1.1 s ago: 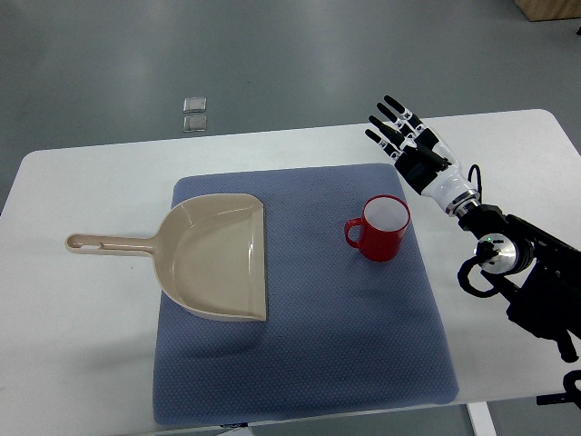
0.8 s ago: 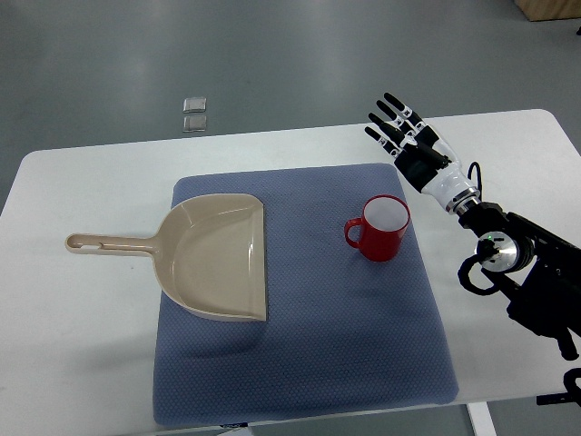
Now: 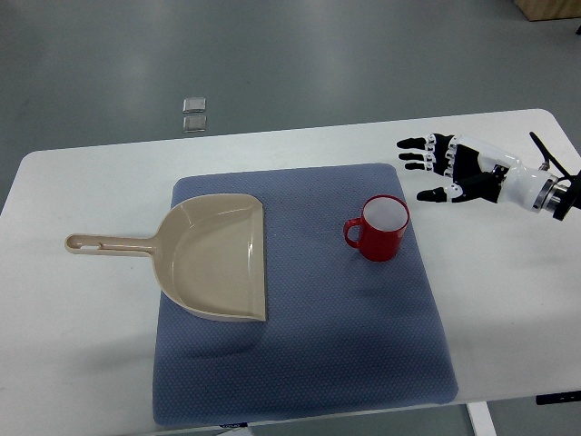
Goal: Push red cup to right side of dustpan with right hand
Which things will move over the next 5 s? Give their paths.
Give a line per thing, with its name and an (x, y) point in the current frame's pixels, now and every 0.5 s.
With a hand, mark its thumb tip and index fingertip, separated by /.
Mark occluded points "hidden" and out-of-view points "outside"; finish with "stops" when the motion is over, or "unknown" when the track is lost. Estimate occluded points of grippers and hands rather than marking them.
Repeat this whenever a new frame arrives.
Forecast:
red cup: (381, 229) (381, 229) (381, 229) (377, 230) (374, 230) (367, 231) (352, 235) (325, 241) (306, 246) (288, 251) (285, 252)
right robot hand: (418, 196)/(398, 144) (409, 239)/(386, 186) (392, 243)/(375, 190) (379, 244)/(364, 192) (365, 245)/(353, 194) (351, 247)/(341, 196) (335, 251)/(327, 199) (310, 255)/(304, 203) (293, 258)/(286, 206) (277, 261)/(271, 208) (274, 261)/(268, 207)

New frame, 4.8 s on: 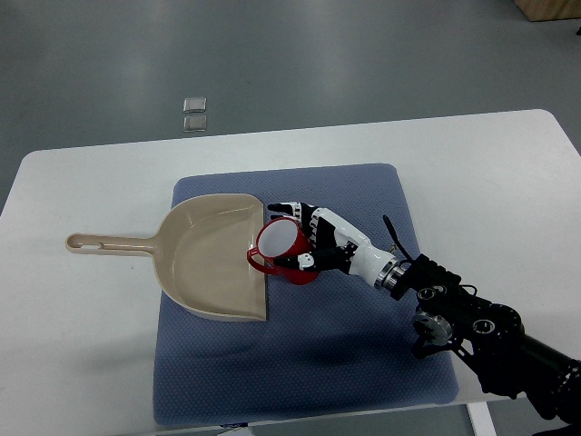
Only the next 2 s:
red cup: (285, 252) (285, 252) (287, 253) (293, 258) (296, 261)
right robot hand: (274, 261)/(268, 207) (275, 261)/(268, 208) (276, 258)/(269, 205) (280, 250)/(273, 197) (281, 245)/(276, 193)

